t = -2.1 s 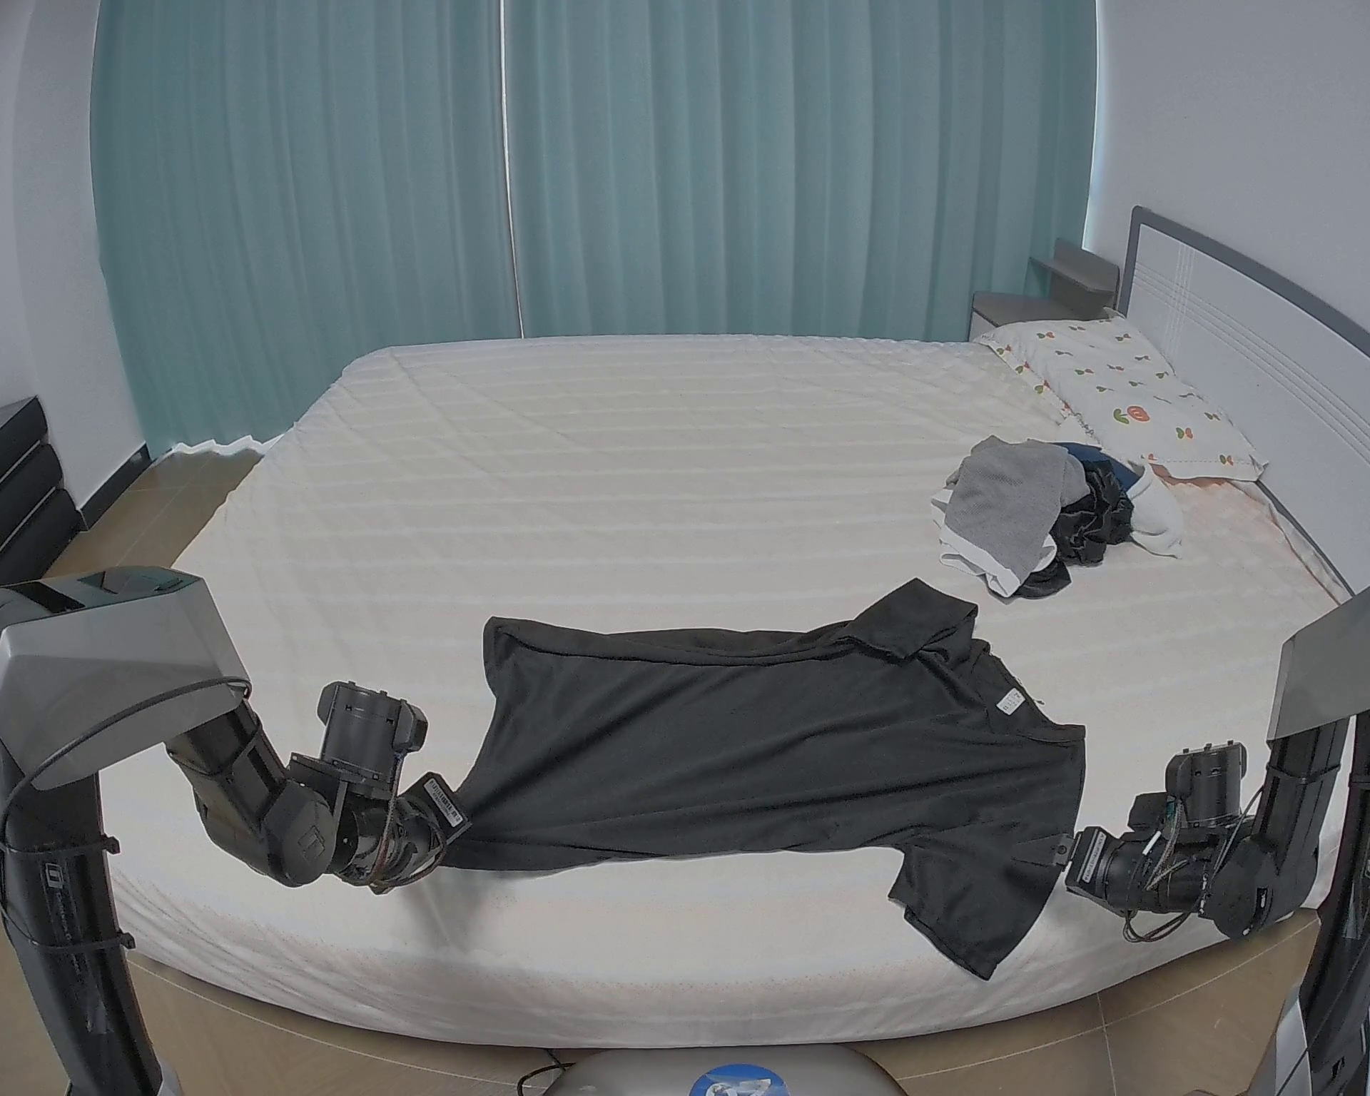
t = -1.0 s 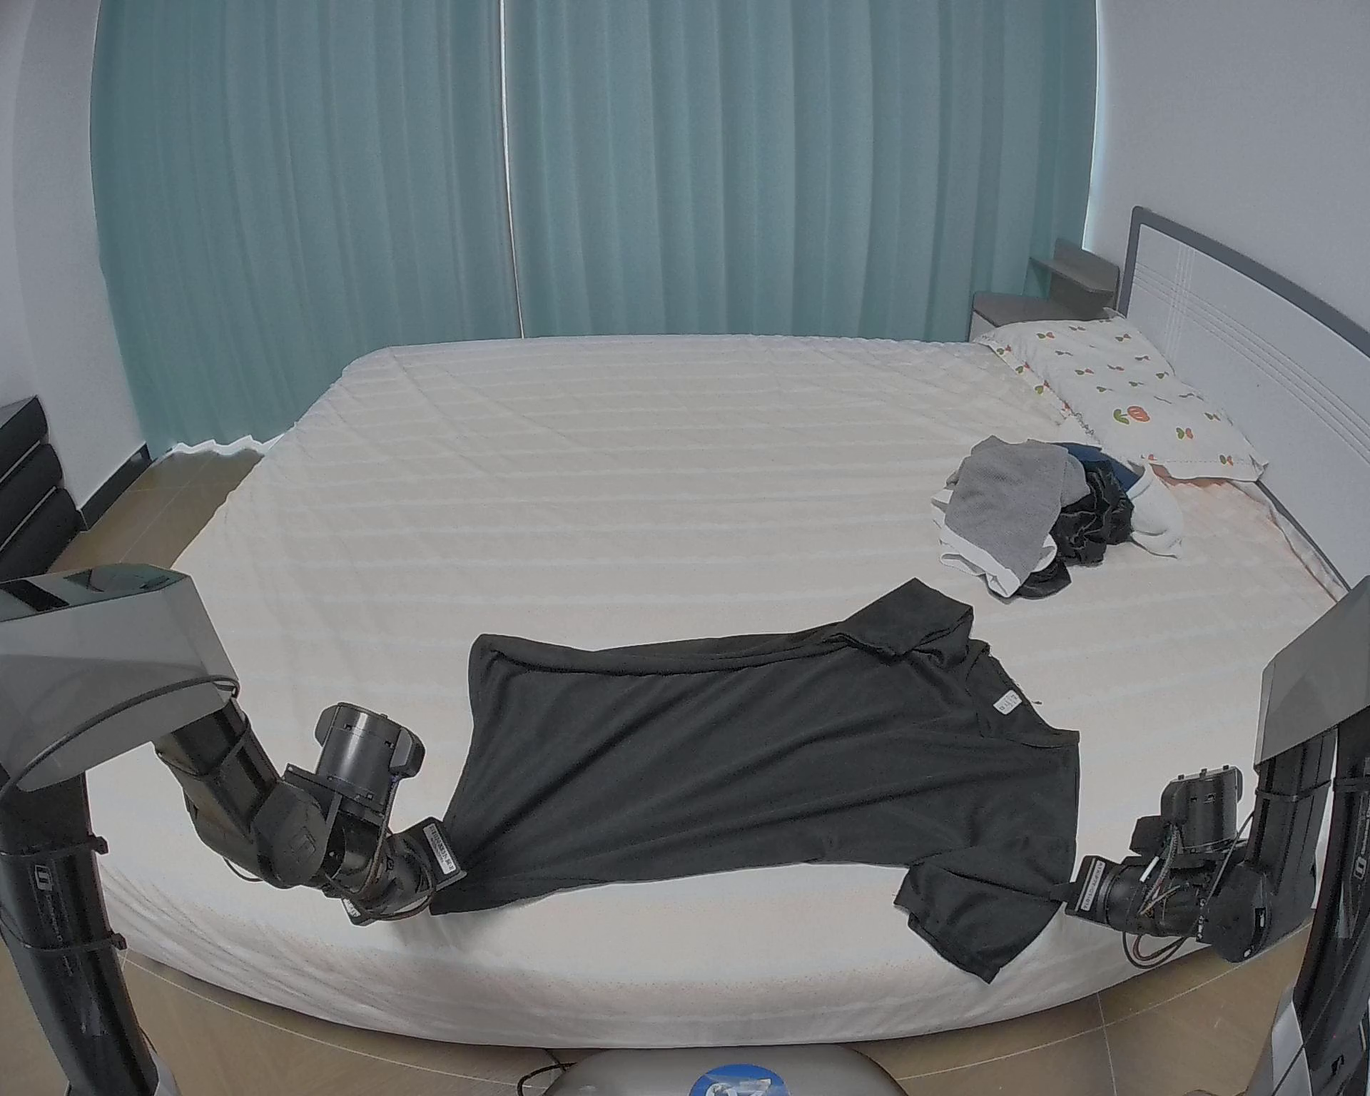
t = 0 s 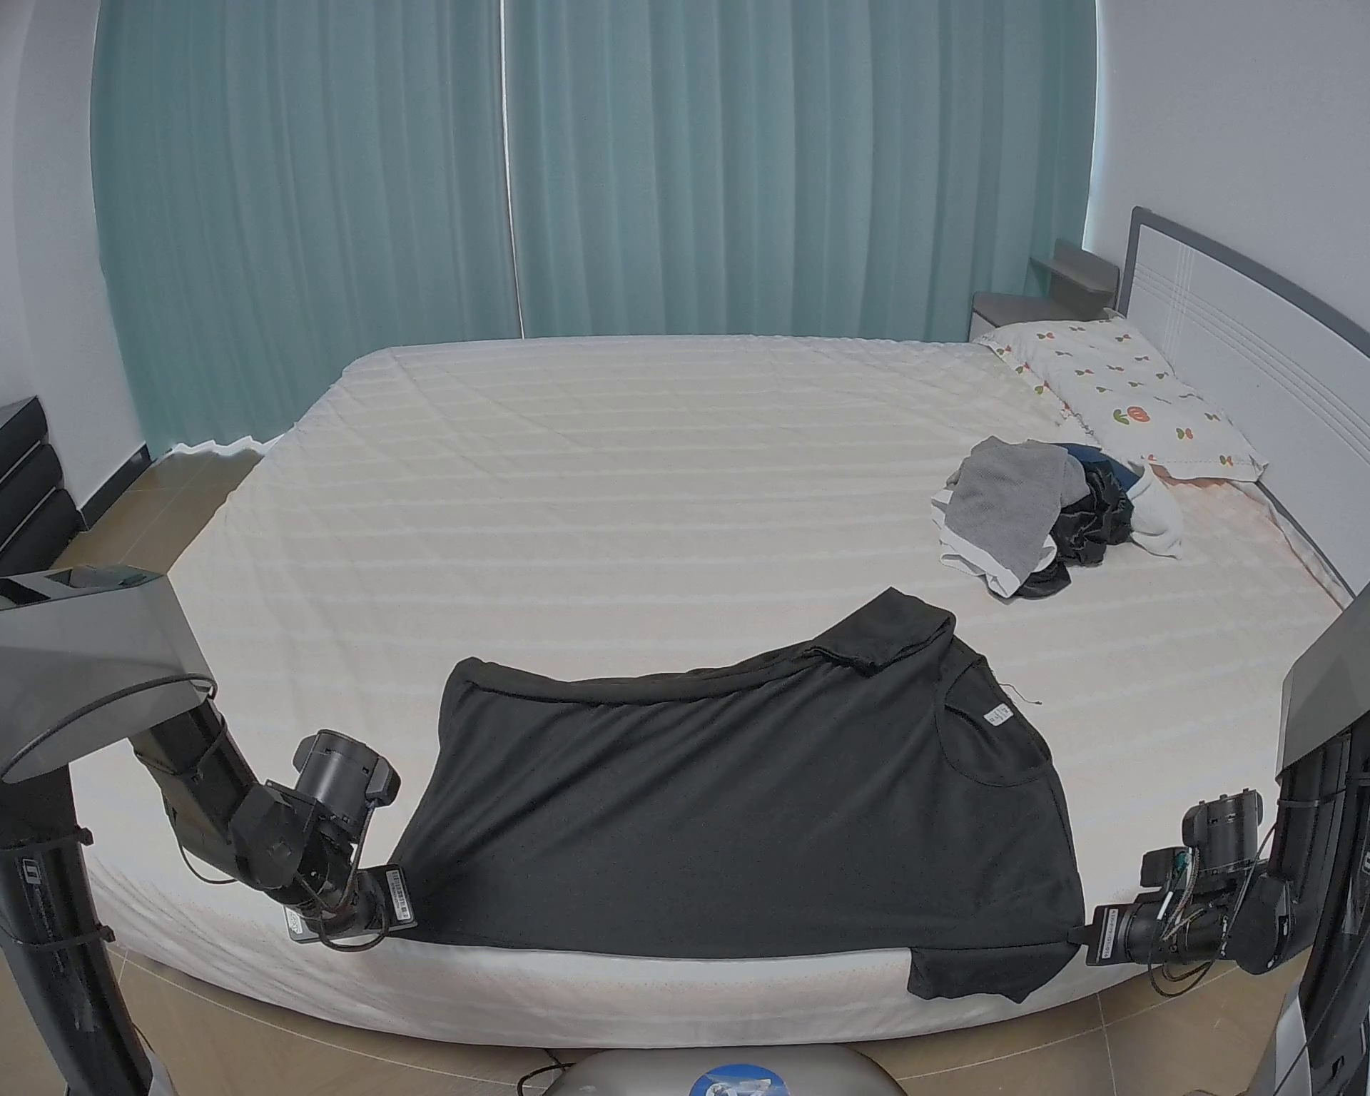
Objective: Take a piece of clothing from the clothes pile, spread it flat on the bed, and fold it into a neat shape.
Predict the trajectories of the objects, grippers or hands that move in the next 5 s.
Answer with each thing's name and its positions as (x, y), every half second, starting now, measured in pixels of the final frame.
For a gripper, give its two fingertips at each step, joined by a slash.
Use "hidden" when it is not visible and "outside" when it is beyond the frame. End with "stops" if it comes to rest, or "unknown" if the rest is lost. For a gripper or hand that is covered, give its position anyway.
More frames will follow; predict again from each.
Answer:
black T-shirt: (766, 813) (761, 816) (758, 818) (758, 823) (761, 843) (762, 861) (762, 861) (762, 861) (753, 846) stops
robot's left gripper: (371, 920)/(376, 919) (346, 916)/(433, 899) (340, 853)/(423, 810) (373, 811)/(438, 741) (389, 802)/(448, 728) (407, 718)/(461, 646) (431, 717)/(488, 660) (449, 720)/(476, 695) (428, 679)/(431, 675) (416, 681)/(426, 671) (404, 710)/(447, 644)
robot's right gripper: (1077, 930)/(1081, 930) (1048, 908)/(1105, 910) (1048, 833)/(1104, 863) (1060, 772)/(1097, 826) (1053, 769)/(1087, 826) (1041, 782)/(1077, 838) (1032, 786)/(1069, 841) (1033, 784)/(1069, 839) (1034, 783)/(1070, 839) (1041, 774)/(1078, 830) (1011, 719)/(1053, 776)

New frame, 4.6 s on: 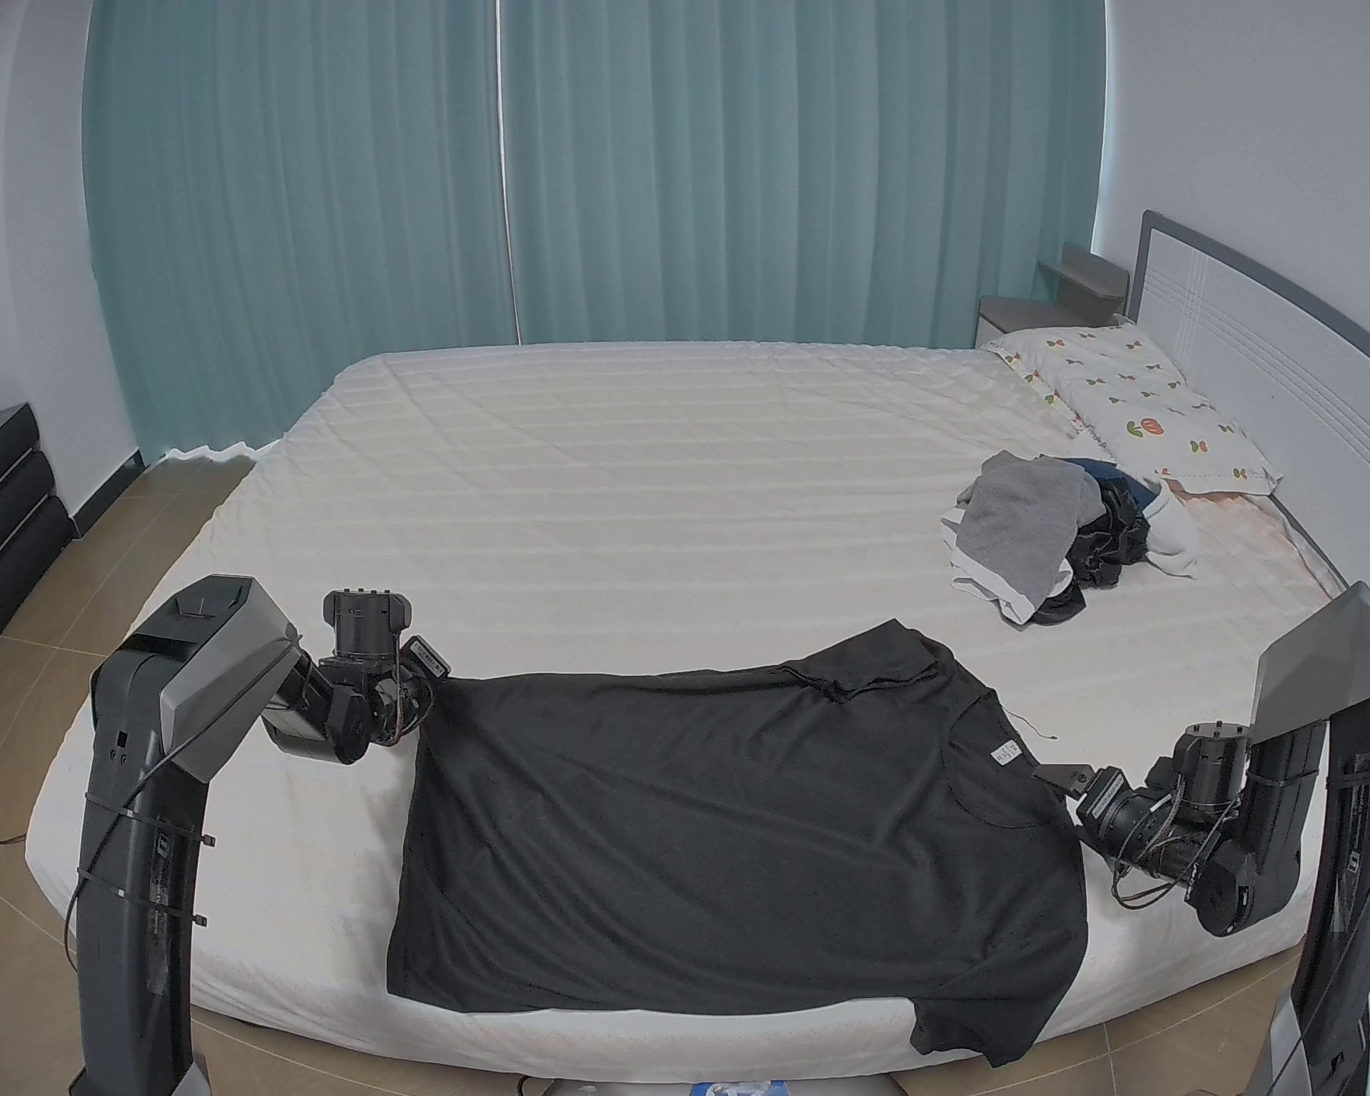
robot's left gripper: (408, 691)/(435, 661) (407, 712)/(449, 644) stops
robot's right gripper: (1043, 766)/(1079, 823) (996, 704)/(1040, 761) (913, 580)/(966, 640) (843, 619)/(903, 672) (844, 636)/(903, 688) (841, 635)/(898, 689) (871, 633)/(873, 636) (858, 543)/(883, 565) (864, 538)/(921, 581) (915, 592)/(972, 628) (933, 639)/(947, 647)

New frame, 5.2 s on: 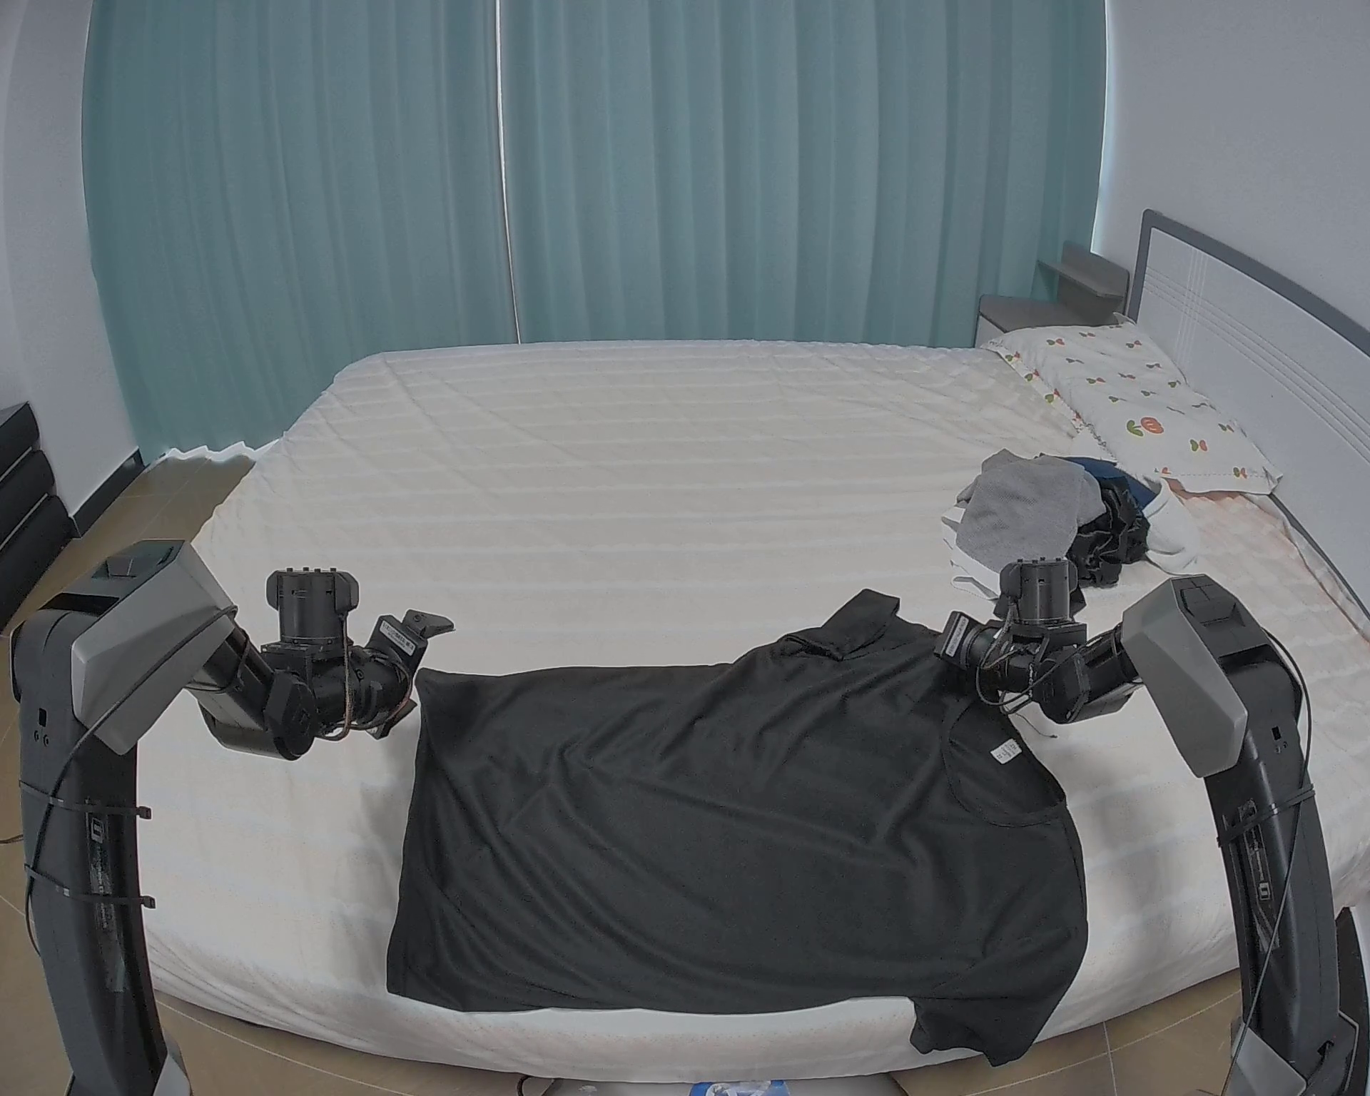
black T-shirt: (756, 835) (760, 831) (760, 831) (762, 824) (761, 821) (760, 820) (760, 818) (760, 809) (762, 794) (758, 803) (756, 806)
robot's left gripper: (413, 700)/(448, 626) (404, 682)/(445, 615) (425, 702)/(475, 643) (449, 680)/(458, 669) (428, 639)/(431, 635) (431, 655)/(434, 651) (434, 660)/(437, 657) (431, 645)/(434, 642) (428, 637)/(430, 633) (432, 648)/(435, 644) (411, 678)/(458, 620)
robot's right gripper: (943, 635)/(947, 637) (972, 613)/(975, 615) (978, 611)/(981, 613) (981, 607)/(984, 609) (989, 569)/(992, 571) (977, 619)/(980, 621) (979, 617)/(983, 619) (986, 596)/(989, 598) (1000, 572)/(1003, 574) (992, 583)/(1001, 589) (969, 576)/(1026, 611)

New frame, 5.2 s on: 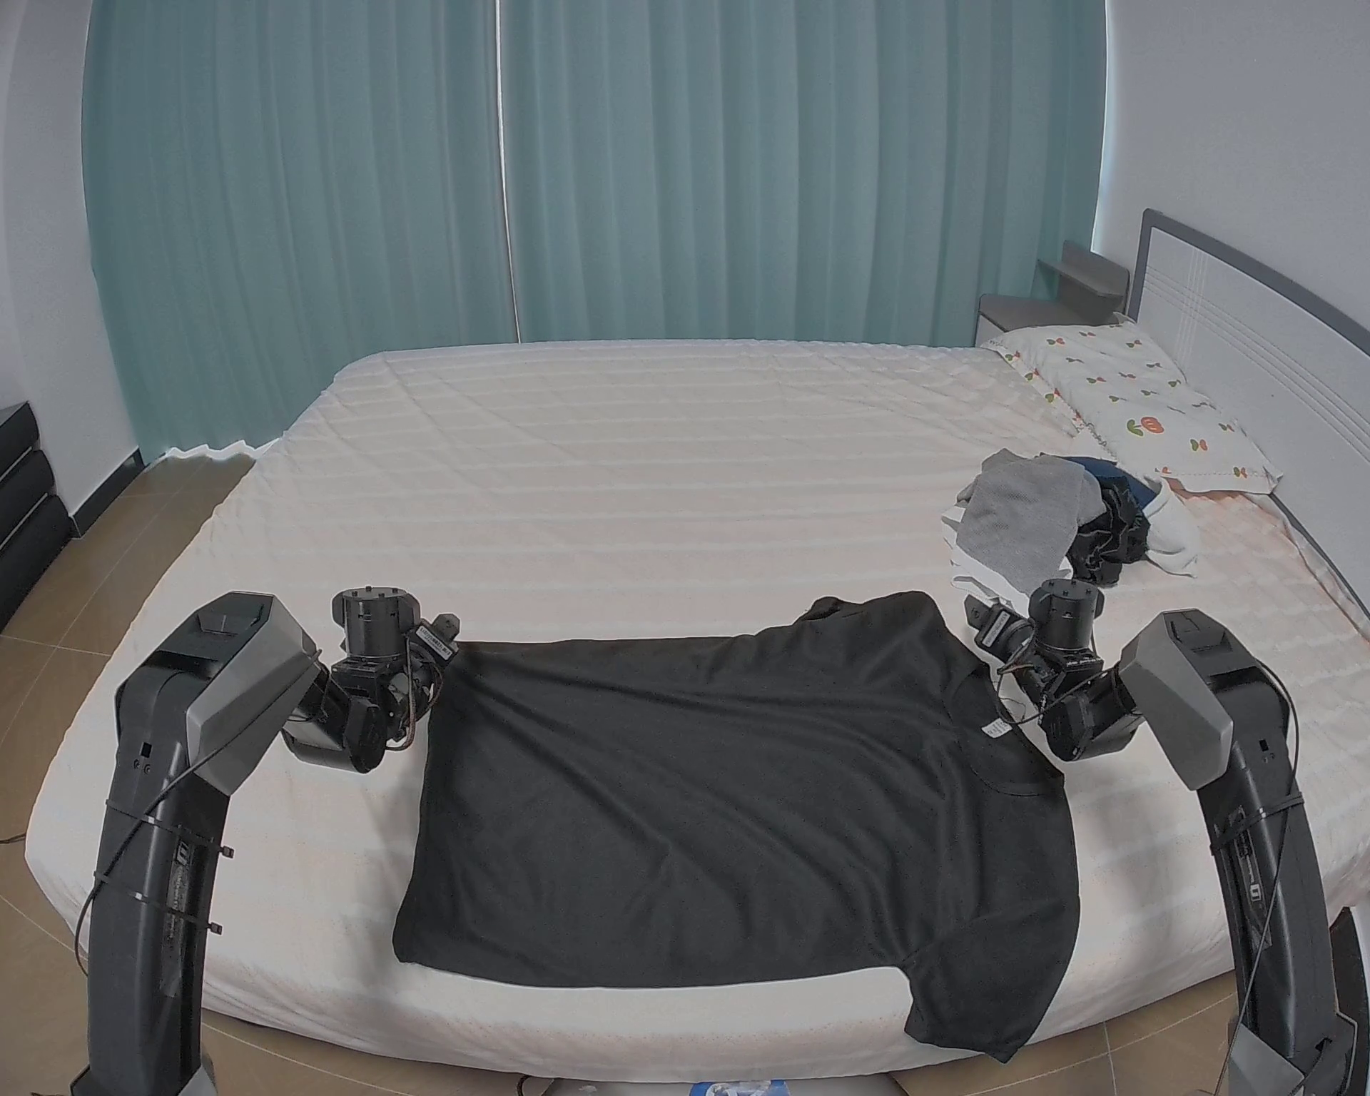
black T-shirt: (756, 807) (756, 807) (756, 784) (754, 757) stops
robot's left gripper: (404, 680)/(451, 621) (379, 675)/(429, 610) (380, 795)/(433, 719) (410, 884)/(463, 810) (401, 901)/(466, 841) (417, 884)/(464, 840) (399, 883)/(402, 881) stops
robot's right gripper: (975, 593)/(1032, 629) (1000, 650)/(1057, 687) (1048, 745)/(1095, 796) (1085, 799)/(1117, 862) (1069, 825)/(1105, 883) (1055, 835)/(1093, 891) (1053, 838)/(1092, 894) (1034, 859)/(1080, 905) (1003, 838)/(1052, 879) (998, 871)/(1052, 888) (990, 884)/(1046, 896)

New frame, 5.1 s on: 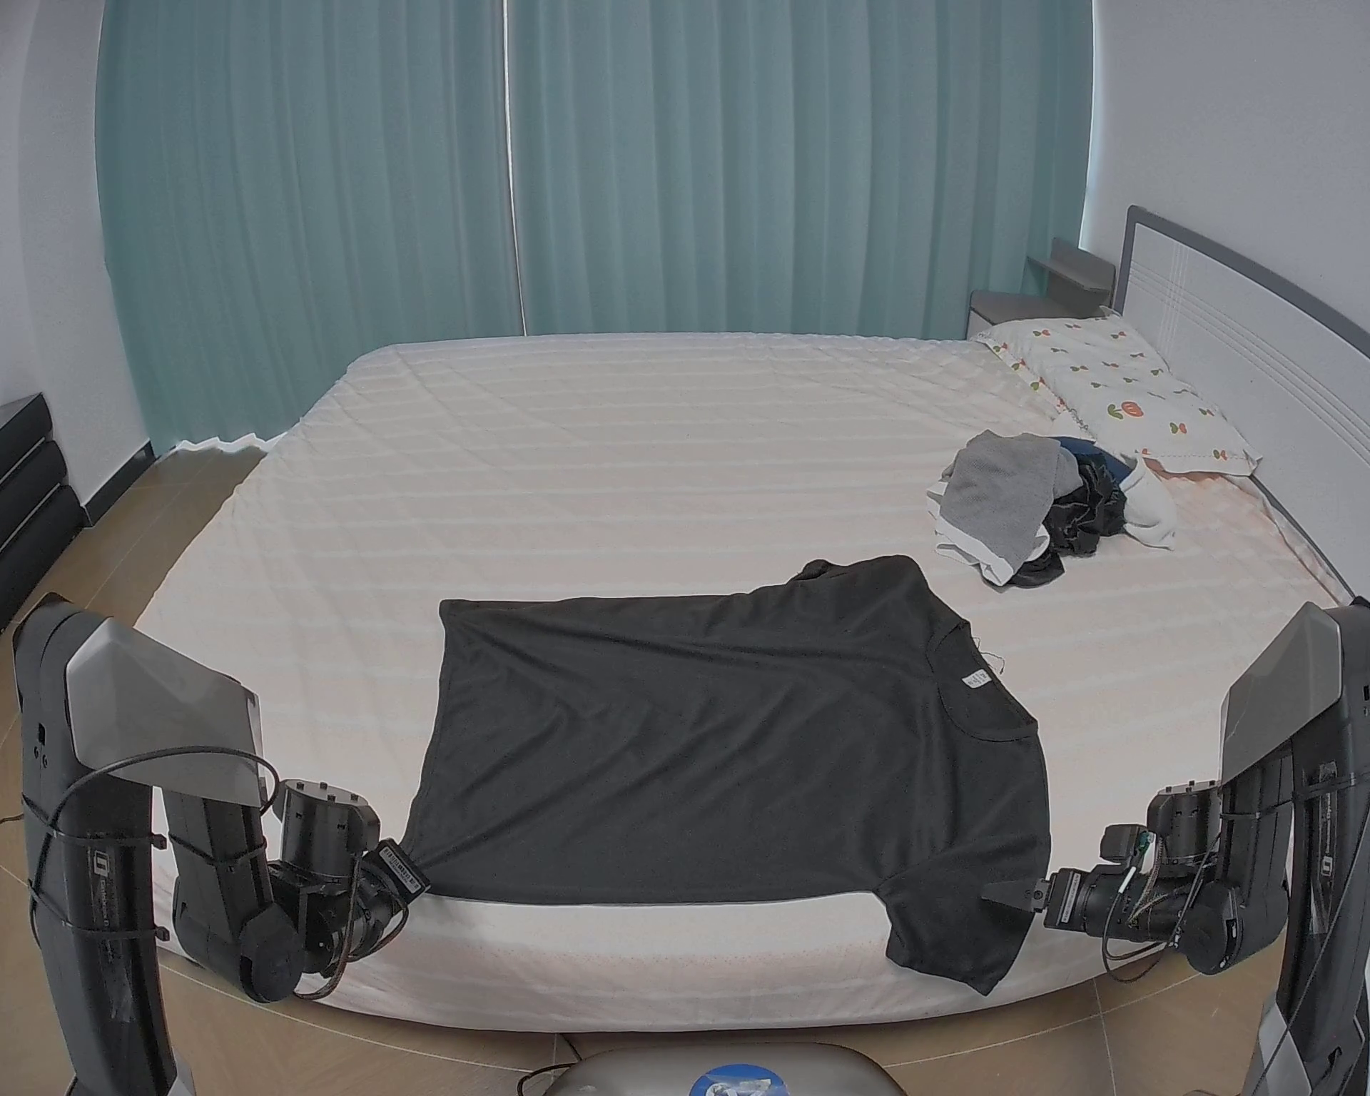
black T-shirt: (747, 749) (748, 750) (749, 751) (749, 758) (743, 779) (743, 805) (744, 811) (745, 803) (741, 785) (738, 779) (735, 773)
robot's left gripper: (396, 877)/(400, 874) (398, 881)/(402, 878) (395, 883)/(399, 880) (382, 881)/(386, 878) (353, 906)/(358, 904) (345, 932)/(349, 932) (348, 990)/(354, 990) (362, 928)/(367, 927) (354, 873)/(359, 871) (341, 891)/(346, 889) (342, 835)/(346, 832)
robot's right gripper: (987, 884)/(1042, 896) (996, 895)/(1021, 899) (1038, 905)/(1041, 905) (1052, 911)/(1055, 911) (1055, 945)/(1058, 945) (1062, 972)/(1065, 972) (1068, 985)/(1071, 984) (1074, 910)/(1077, 910) (1077, 840)/(1080, 840) (1083, 855)/(1085, 855) (1084, 826)/(1087, 826)

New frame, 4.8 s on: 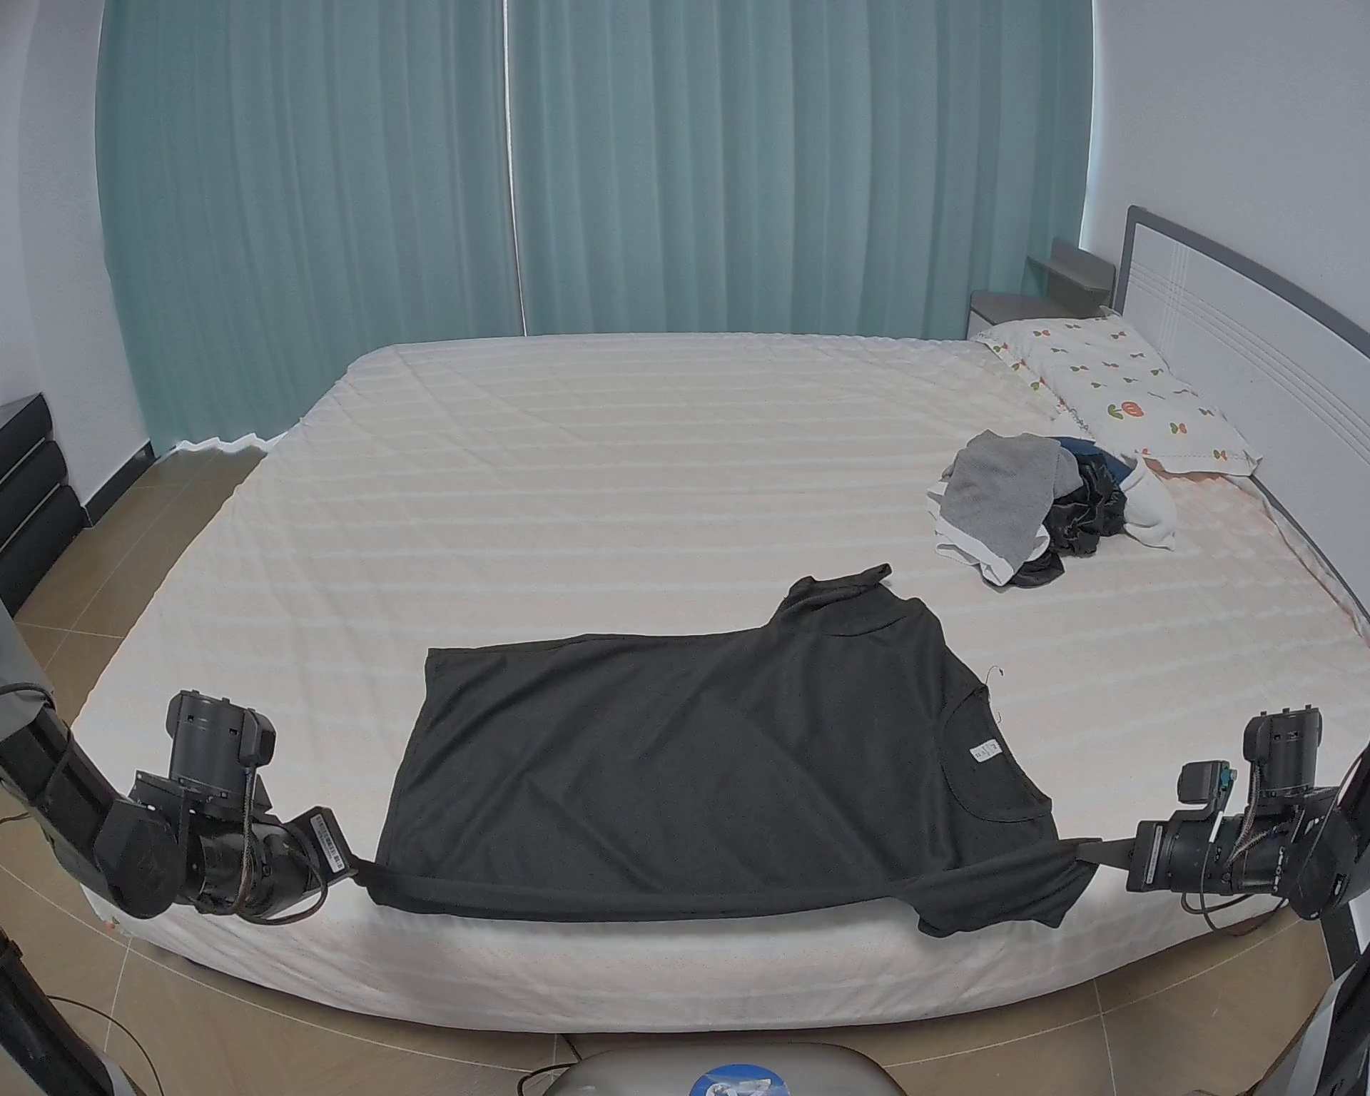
robot's left gripper: (339, 867)/(344, 864) (351, 822)/(355, 819) (362, 798)/(366, 794) (365, 806)/(368, 802) (332, 837)/(336, 834) (345, 819)/(349, 816) (372, 799)/(376, 795) (387, 790)/(390, 786) (391, 792)/(394, 788) (380, 812)/(413, 771) (371, 831)/(426, 758)
robot's right gripper: (1084, 845)/(1087, 845) (1078, 796)/(1081, 796) (1046, 768)/(1049, 769) (1039, 746)/(1042, 747) (1066, 776)/(1069, 777) (1049, 765)/(1053, 766) (1016, 767)/(1019, 768) (1003, 762)/(1006, 764) (994, 764)/(997, 766) (992, 767)/(995, 769) (975, 740)/(1024, 773)

